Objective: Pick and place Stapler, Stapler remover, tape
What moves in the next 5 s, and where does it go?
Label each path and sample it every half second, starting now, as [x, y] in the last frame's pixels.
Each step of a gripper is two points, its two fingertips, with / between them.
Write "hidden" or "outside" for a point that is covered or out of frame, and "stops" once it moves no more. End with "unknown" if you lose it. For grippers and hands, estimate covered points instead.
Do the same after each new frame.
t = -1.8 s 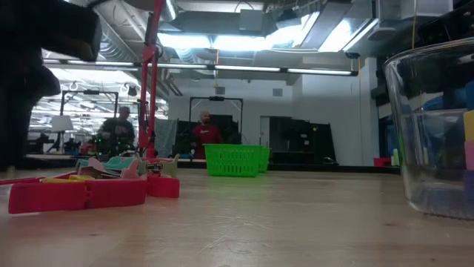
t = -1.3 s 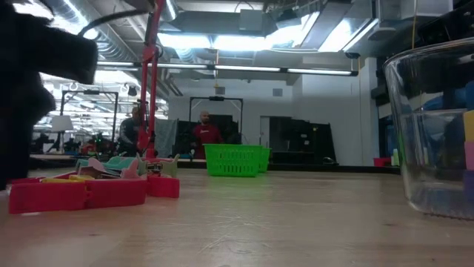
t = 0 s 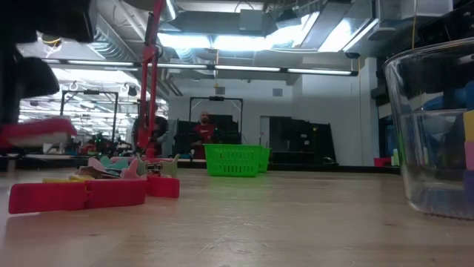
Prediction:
red stapler with metal underside: [34, 133] [122, 48] [199, 73] [223, 102] [234, 124] [239, 143] [234, 165] [233, 170] stops
robot's left gripper: [4, 144]/outside [126, 61]/[127, 52] [196, 83]/[199, 77] [219, 110]/[221, 107] [231, 130]/[233, 128] [233, 145]/[236, 144] [233, 150]/[237, 148] [245, 124]/[248, 121] [251, 105]/[254, 102] [250, 99]/[252, 94] [209, 71]/[208, 60]

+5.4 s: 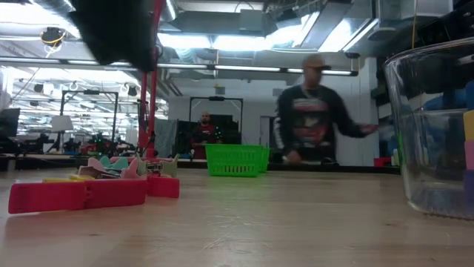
long red stapler: [78, 195] [78, 195] [78, 195] [78, 194] [78, 194] [93, 170] [157, 82] [206, 39] [237, 60] [255, 80] [264, 93]
robot's left gripper: [152, 71]/[148, 56] [60, 150]/[57, 142] [40, 165]/[37, 159] [38, 207]/[34, 207] [26, 212]/[24, 212] [50, 183]/[49, 183] [115, 99]/[115, 98] [179, 52]/[179, 52] [215, 71]/[215, 71] [241, 91]/[242, 91] [256, 103]/[257, 103]

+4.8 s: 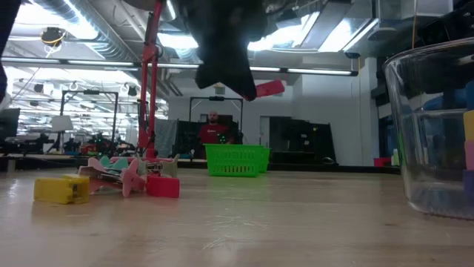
long red stapler: [263, 90] [266, 98] [249, 119] [235, 141] [232, 163] [233, 168] stops
robot's left gripper: [252, 99]/[252, 99] [260, 105]/[260, 105] [243, 118]/[243, 118] [228, 144]/[229, 144] [227, 145]/[229, 145] [243, 130]/[246, 128] [252, 126]/[255, 125] [258, 120]/[261, 118] [222, 94]/[222, 89] [167, 116]/[157, 114] [169, 164]/[159, 163]

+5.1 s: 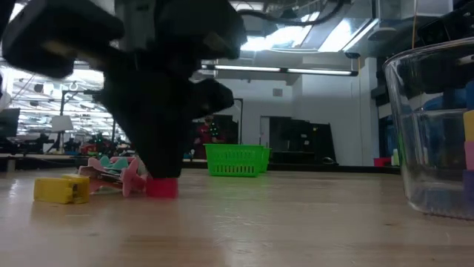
small red stapler: [161, 186] [164, 188] [170, 178] [203, 104] [227, 75] [237, 85] [235, 99] [232, 112] [230, 142] [231, 164] [231, 167]
robot's left gripper: [171, 176]/[161, 176] [173, 199]/[164, 200] [180, 188]/[179, 188] [226, 97]/[225, 97] [246, 64]/[246, 64] [255, 84]/[255, 84] [251, 100]/[252, 100] [247, 107]/[247, 107] [249, 130]/[250, 130] [249, 138]/[251, 137] [250, 136]/[260, 133]

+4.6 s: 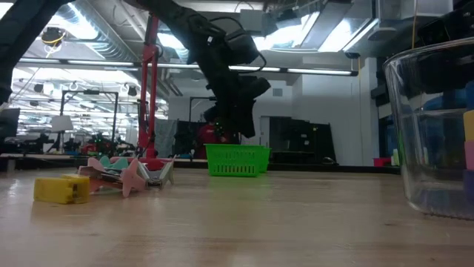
red stapler with metal underside: [233, 170] [233, 170] [233, 170] [233, 170] [233, 170] [233, 170] [248, 170] [257, 171] [262, 171] [280, 171] [293, 171]
long red stapler: [233, 168] [233, 168] [233, 168] [233, 168] [233, 168] [233, 168] [249, 168] [258, 168] [265, 168] [284, 169] [296, 170]
small red stapler: [231, 167] [231, 167] [231, 167] [231, 167] [231, 167] [231, 167] [246, 167] [255, 168] [262, 168] [279, 168] [290, 169]
green plastic basket: [233, 159] [233, 159] [233, 159] [233, 159] [233, 159] [233, 159] [249, 160] [259, 160] [266, 160] [284, 161] [296, 162]
robot's left gripper: [250, 137]/[253, 136] [251, 134]/[261, 131] [250, 121]/[258, 119] [246, 119]/[253, 116] [187, 119]/[188, 121] [190, 147]/[190, 147] [205, 142]/[205, 142] [213, 129]/[213, 129] [217, 162]/[217, 162] [279, 144]/[279, 144] [266, 122]/[267, 123]

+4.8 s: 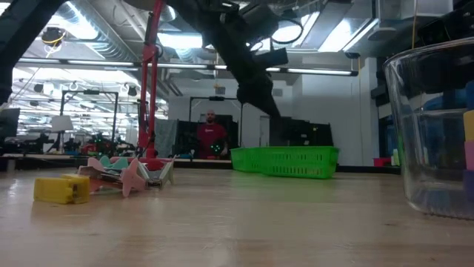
green plastic basket: [252, 160] [252, 160] [252, 160] [252, 135] [252, 111] [219, 112] [201, 154] [200, 158] stops
robot's left gripper: [279, 118]/[279, 118] [251, 137]/[252, 140] [249, 151]/[248, 156] [245, 157]/[245, 158] [237, 115]/[237, 115] [197, 106]/[197, 106] [175, 154]/[175, 154] [179, 155]/[178, 156] [196, 112]/[195, 109] [178, 99]/[173, 92] [67, 84]/[31, 68]

